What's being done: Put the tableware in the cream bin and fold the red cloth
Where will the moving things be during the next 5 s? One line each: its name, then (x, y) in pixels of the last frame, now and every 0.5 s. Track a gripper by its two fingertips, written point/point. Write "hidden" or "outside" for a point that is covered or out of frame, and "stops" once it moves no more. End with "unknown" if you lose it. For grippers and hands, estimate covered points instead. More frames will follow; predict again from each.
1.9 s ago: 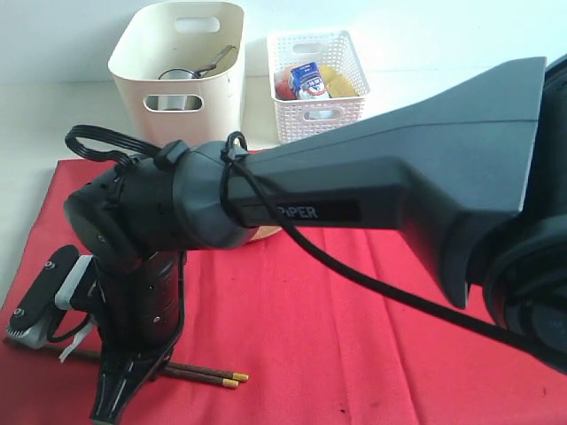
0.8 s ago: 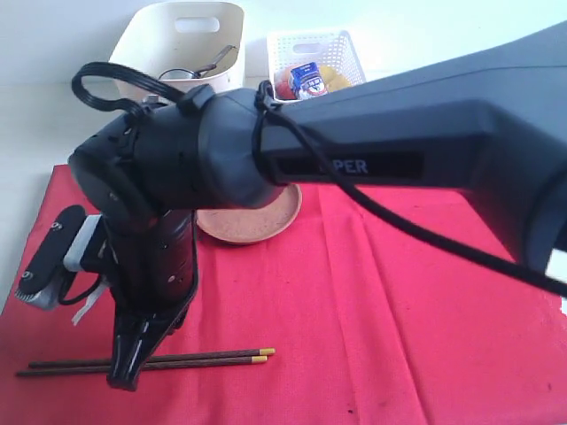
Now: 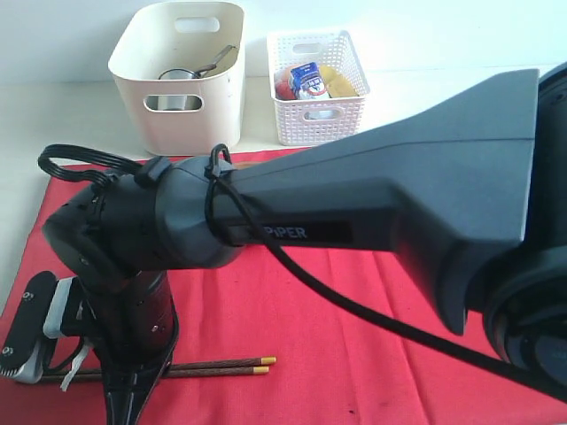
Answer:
dark chopstick with gold tip: (153, 367) (163, 367) (163, 367) (164, 369) (165, 372) (165, 368) (165, 365) (146, 159) (176, 66) (165, 42) (161, 41)
dark chopstick with gold tip: (144, 375) (156, 374) (156, 374) (157, 375) (160, 376) (164, 372) (168, 368) (148, 162) (180, 68) (216, 48) (223, 48)
robot's right gripper: (150, 391)/(152, 376) (162, 365)/(162, 363) (175, 346)/(176, 341) (151, 411)/(161, 350) (162, 394)/(162, 386) (164, 392)/(164, 385) (166, 384)/(166, 376) (116, 112)/(120, 107) outside (137, 6)/outside outside

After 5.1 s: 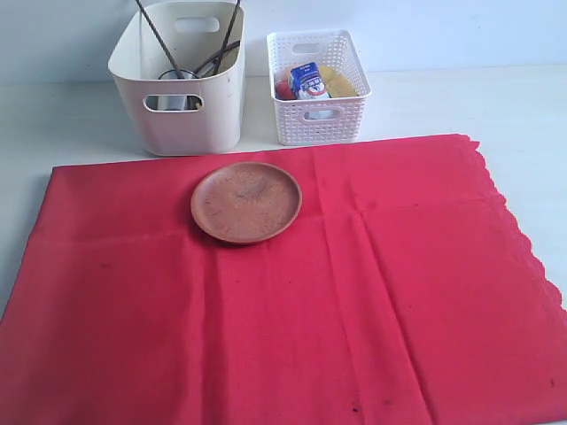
round brown plate: (246, 202) (246, 202) (246, 202) (246, 202) (246, 202) (244, 199) (234, 183) (183, 22) (179, 40) (183, 77) (183, 77)
robot's right gripper: outside (281, 2)/(281, 2) (337, 119)/(337, 119) (289, 175)/(289, 175) (287, 184)/(319, 188) (275, 200)/(298, 200) (273, 150)/(278, 150) (238, 7)/(243, 10) (224, 37)/(230, 41) (231, 20)/(251, 26) (354, 37)/(354, 37)

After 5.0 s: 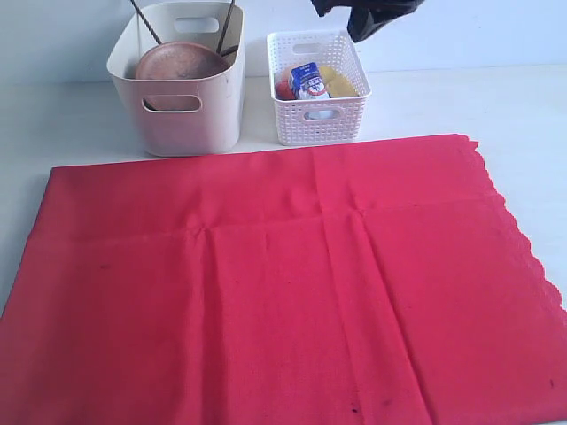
red cloth: (278, 289) (278, 289) (278, 289) (278, 289) (278, 289) (278, 289) (248, 289) (217, 289) (211, 285) (247, 280) (306, 292)
robot's left gripper: outside outside outside (26, 128)/(59, 121) (87, 208)/(159, 210) (110, 217)/(166, 227) (108, 195)/(110, 196) (45, 157)/(48, 157) (96, 113)/(99, 114) (293, 91)/(296, 94) (448, 187)/(451, 190)
robot's right gripper: (354, 37)/(354, 37) (383, 67)/(383, 66) (423, 151)/(424, 150) (424, 134)/(425, 134) (424, 134)/(425, 134) (424, 135)/(425, 135) (424, 144)/(425, 144) (322, 227)/(322, 227) (291, 281)/(291, 281) (421, 103)/(421, 103) (522, 83)/(522, 83)

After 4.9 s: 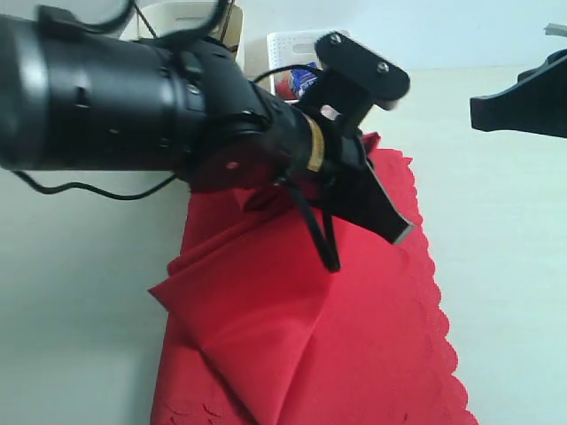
red cloth: (306, 292) (308, 292) (308, 291) (308, 289) (308, 285) (315, 285) (319, 285) (319, 285) (319, 285) (352, 291) (432, 301)
robot's left gripper: (432, 172)/(435, 174) (447, 186)/(504, 242) (289, 196)/(289, 196) (410, 105)/(410, 106) (313, 217)/(313, 218) (430, 340)/(430, 340) (406, 292)/(407, 293) (223, 218)/(223, 219) (109, 185)/(109, 186) (98, 182)/(99, 183) (98, 182)/(99, 182)
robot's right gripper: (523, 81)/(523, 81) (520, 79)/(520, 79) (514, 77)/(515, 76) (490, 83)/(490, 83) (484, 82)/(485, 82) (488, 83)/(489, 83) (505, 88)/(506, 88) (355, 190)/(355, 189) (314, 250)/(315, 250) (372, 272)/(372, 271) (490, 288)/(491, 288)

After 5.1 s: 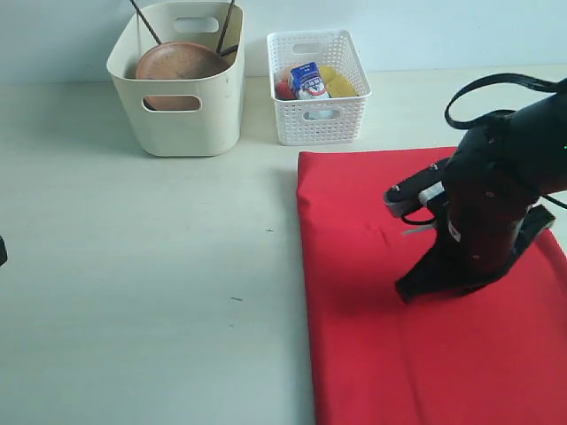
red cloth: (447, 303) (447, 303) (476, 290) (505, 276) (487, 237) (479, 216) (477, 201) (472, 178) (467, 158) stops
robot's right gripper: (467, 287)/(468, 287) (381, 257)/(382, 257) (454, 253)/(454, 253) (511, 201)/(511, 201) (510, 214)/(510, 214) (463, 160)/(463, 160) (490, 174)/(490, 174) (455, 138)/(455, 138) (535, 1)/(535, 1) outside outside

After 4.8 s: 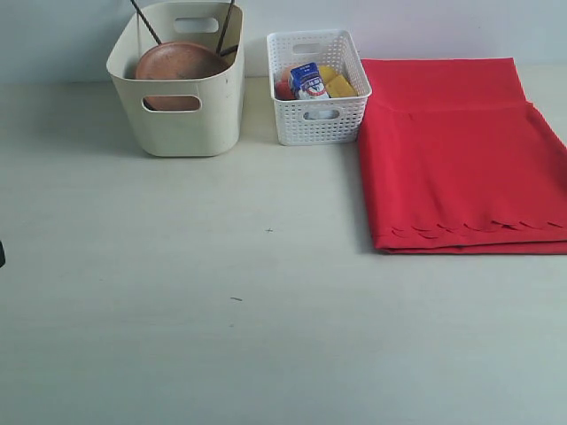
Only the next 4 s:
robot's left gripper: (96, 185)/(96, 186) (26, 156)/(26, 156) outside outside stops

